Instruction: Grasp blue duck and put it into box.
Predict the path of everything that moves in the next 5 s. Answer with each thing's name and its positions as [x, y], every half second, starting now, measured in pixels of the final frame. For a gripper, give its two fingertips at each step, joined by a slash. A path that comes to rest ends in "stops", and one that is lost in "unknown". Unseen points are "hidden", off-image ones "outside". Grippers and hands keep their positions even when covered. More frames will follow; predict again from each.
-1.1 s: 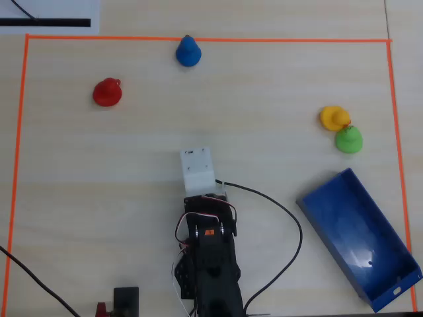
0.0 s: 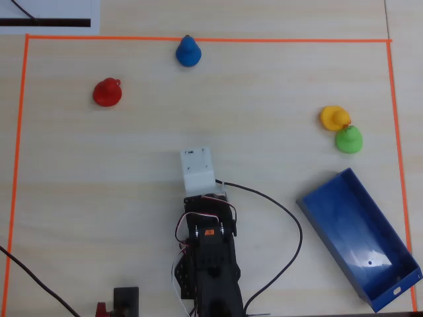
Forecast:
blue rubber duck: [188, 52] [188, 52] [188, 52] [188, 52] [188, 52] [188, 52] [188, 52] [189, 52] [197, 48] [223, 36] hidden
gripper: [205, 197]/[204, 198] [205, 197]/[204, 198] [205, 197]/[204, 198] [207, 189]/[206, 189] [198, 79]/[187, 78] [206, 75]/[174, 77] [206, 63]/[174, 62] [204, 51]/[172, 47] [198, 48]/[185, 47] [262, 32]/[254, 28] [324, 217]/[320, 209]

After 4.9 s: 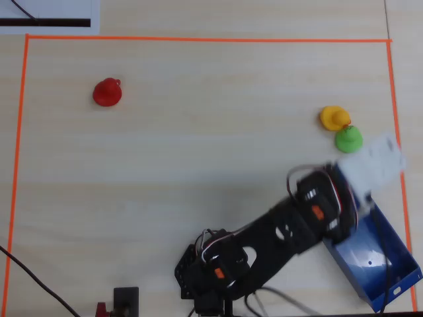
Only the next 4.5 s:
gripper: [333, 181]/[328, 174] [346, 240]/[344, 232] [370, 244]/[369, 237] [368, 246]/[363, 225] [371, 185]/[370, 183] [212, 150]/[212, 150] [203, 189]/[203, 189] [205, 200]/[205, 200] [207, 199]/[207, 199] [208, 199]/[208, 199]

